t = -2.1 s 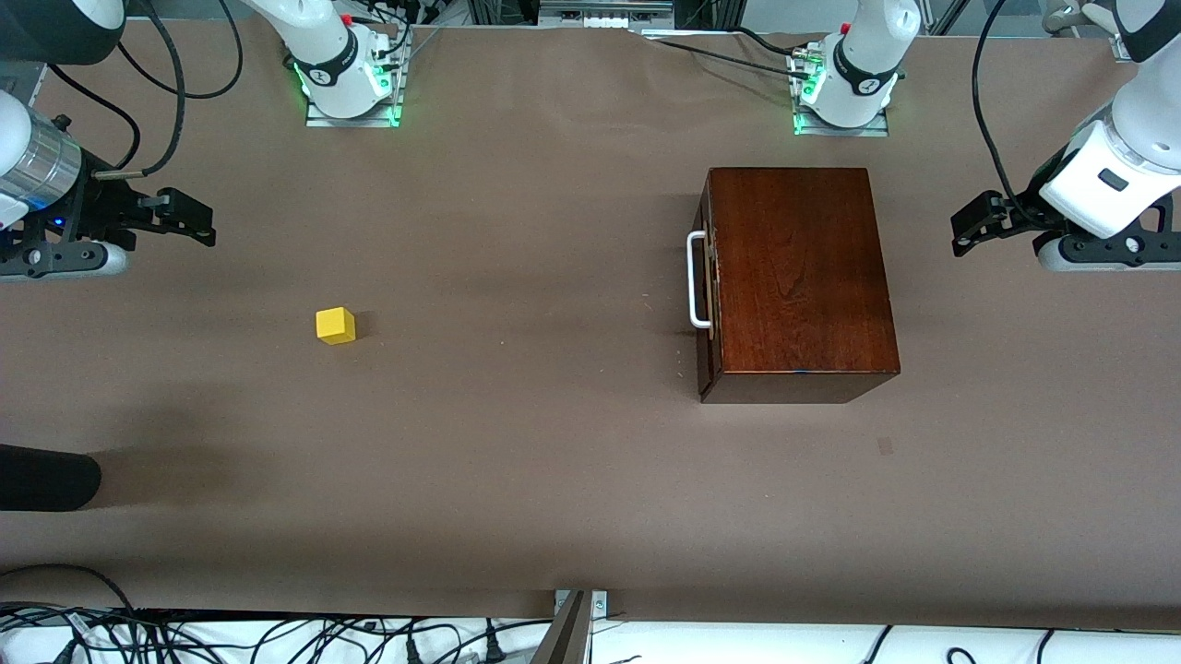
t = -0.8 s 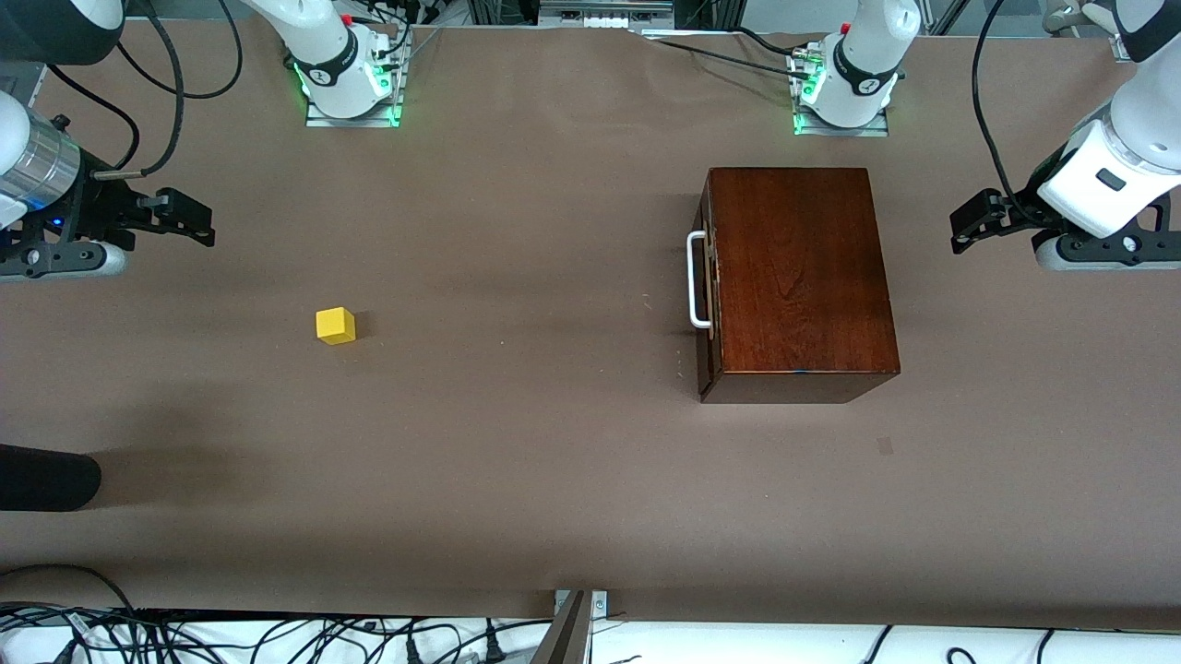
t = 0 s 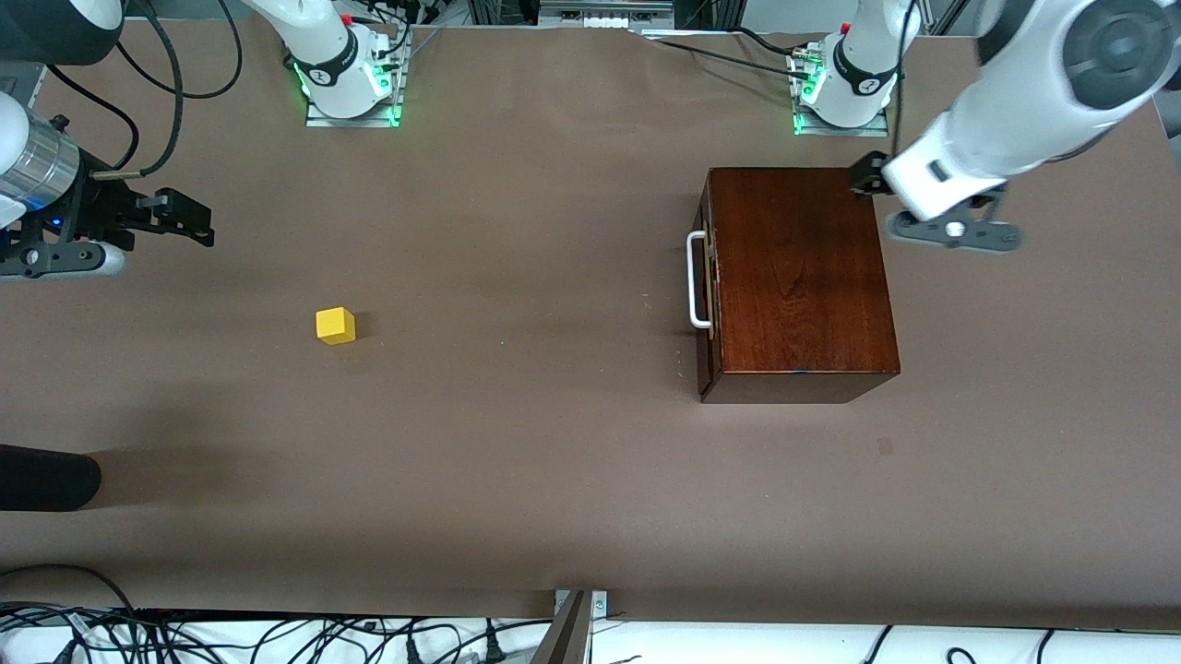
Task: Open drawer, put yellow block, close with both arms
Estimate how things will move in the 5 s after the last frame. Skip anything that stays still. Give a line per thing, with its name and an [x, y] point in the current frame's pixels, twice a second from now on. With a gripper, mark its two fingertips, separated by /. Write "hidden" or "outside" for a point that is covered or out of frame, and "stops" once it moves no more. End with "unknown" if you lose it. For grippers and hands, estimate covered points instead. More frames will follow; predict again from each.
wooden drawer with white handle: [781, 282] [781, 282] [781, 282] [781, 282] [781, 282] [781, 282] [777, 282] [746, 282] [715, 282] [701, 282] [701, 282]
robot's left gripper: [864, 193]/[935, 202] [742, 220]/[802, 240] [656, 246]/[711, 262] [644, 252]/[697, 261] [652, 265]/[702, 272] [647, 263]/[696, 268] [644, 266]/[692, 270] [608, 268]/[657, 272] [583, 264]/[632, 271] [565, 265]/[615, 272] [603, 249]/[660, 249]
robot's right gripper: [133, 242]/[206, 239] [133, 242]/[206, 239] [132, 242]/[206, 239] [132, 242]/[206, 239] [126, 243]/[200, 240] [125, 245]/[199, 243] [128, 254]/[201, 252] [129, 269]/[196, 268] [179, 271]/[246, 266] [226, 290]/[288, 278] [265, 313]/[320, 303]

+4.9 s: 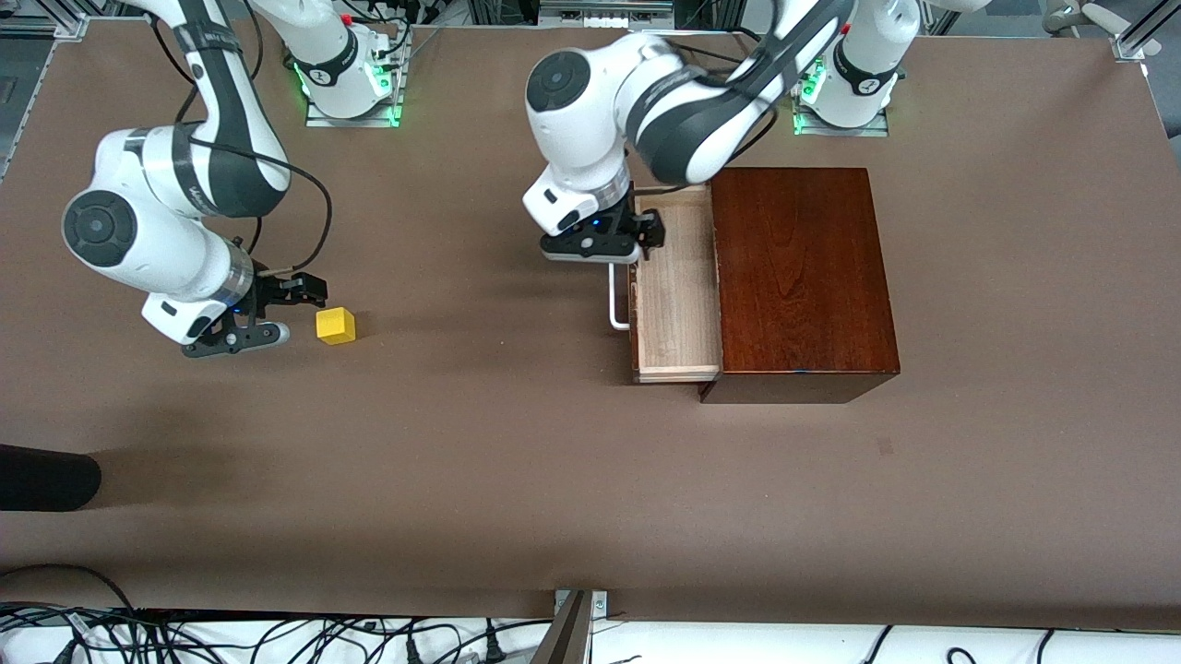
yellow block: [336, 326] [336, 326] [336, 326] [336, 326] hidden hidden hidden [620, 251] [672, 237] [663, 249] [659, 253]
robot's left gripper: [594, 250]/[649, 252] [705, 263]/[771, 250] [836, 264]/[912, 258] [945, 274]/[1022, 274] [977, 245]/[1053, 247] [969, 239]/[1045, 241] stops
robot's right gripper: [262, 312]/[317, 302] [285, 332]/[336, 323] [298, 338]/[347, 329] [309, 330]/[349, 322] [313, 334]/[341, 328] [326, 335]/[358, 323] [476, 289]/[504, 265] [626, 259]/[640, 230] [670, 248]/[673, 221] [663, 262]/[661, 236] [659, 268]/[655, 242]

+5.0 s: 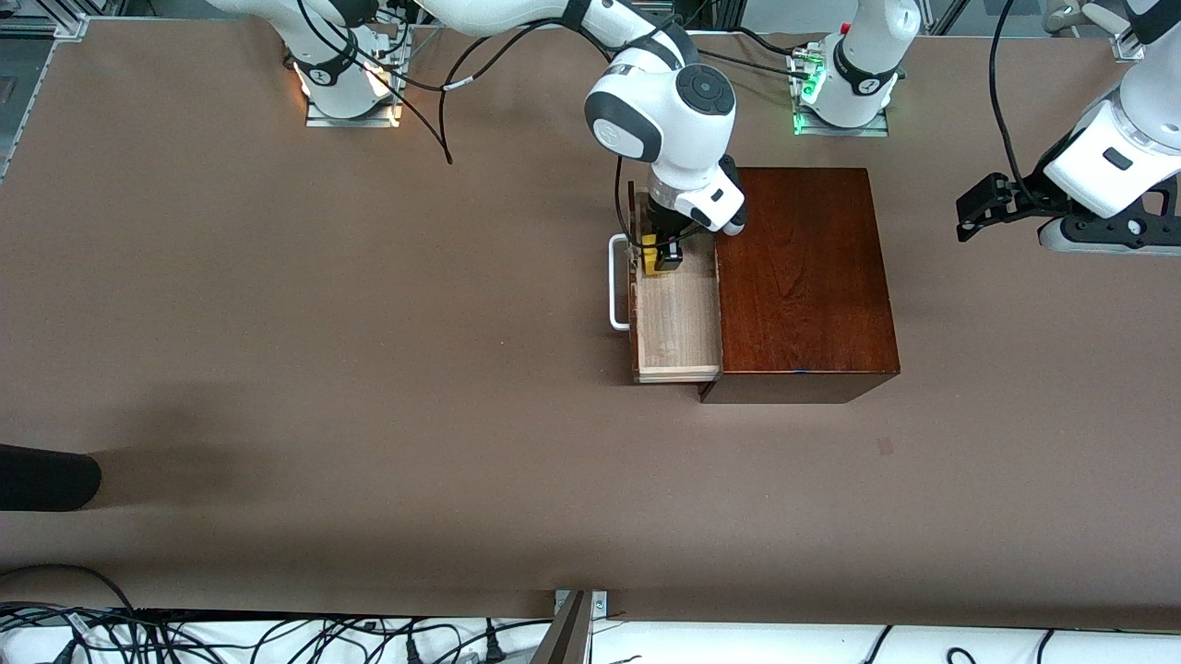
wooden drawer with white handle: [701, 282] [701, 282] [701, 282] [701, 282] [701, 282] [701, 282] [701, 282] [701, 282] [701, 282] [716, 282] [766, 282]
robot's left gripper: [963, 233]/[1038, 236] [963, 233]/[1038, 236] [962, 233]/[1038, 236] [947, 229]/[1024, 234] [831, 190]/[902, 211] [697, 167]/[751, 202] [618, 173]/[649, 223] [588, 215]/[589, 269] [591, 236]/[586, 286] [623, 239]/[619, 289] [670, 239]/[670, 290]
robot's right gripper: [659, 268]/[655, 242] [660, 274]/[655, 237] [652, 279]/[652, 230] [491, 296]/[522, 238] [274, 308]/[341, 251] [171, 301]/[242, 257] [150, 303]/[220, 270] [153, 276]/[224, 254] [132, 270]/[205, 252] [130, 263]/[203, 244] [130, 252]/[203, 233]

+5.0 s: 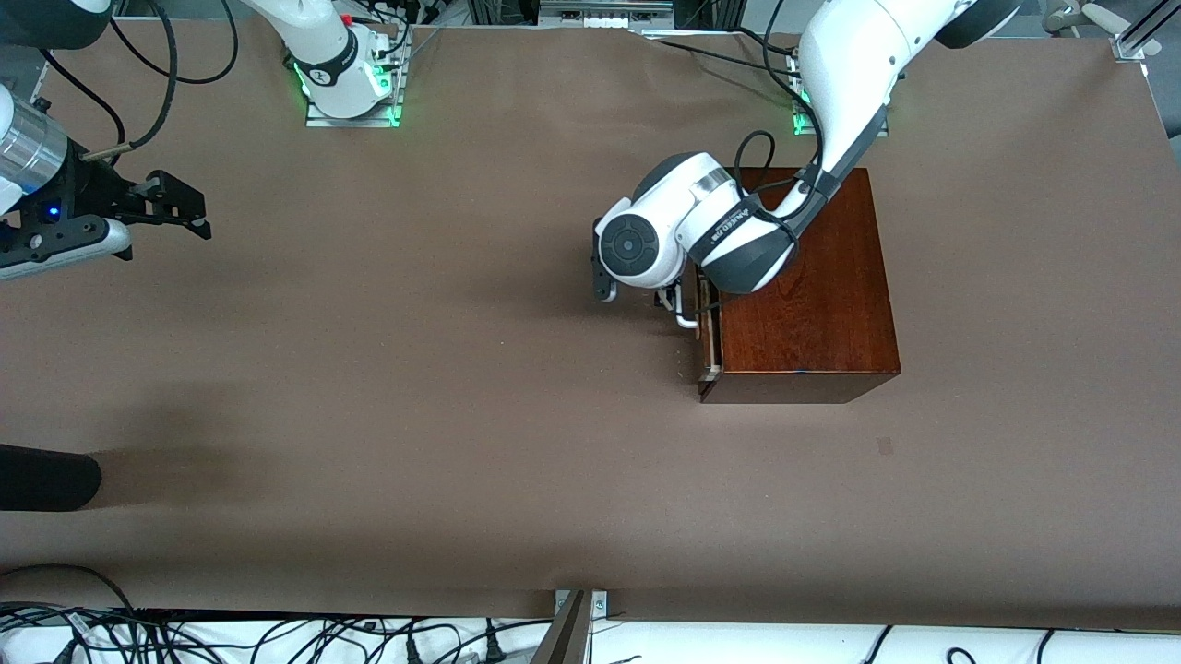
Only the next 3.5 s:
robot's left gripper: [672, 239]/[672, 290] [686, 243]/[687, 295] [693, 228]/[697, 285] [809, 237]/[838, 300] [930, 255]/[988, 311] [977, 233]/[1055, 246] stops

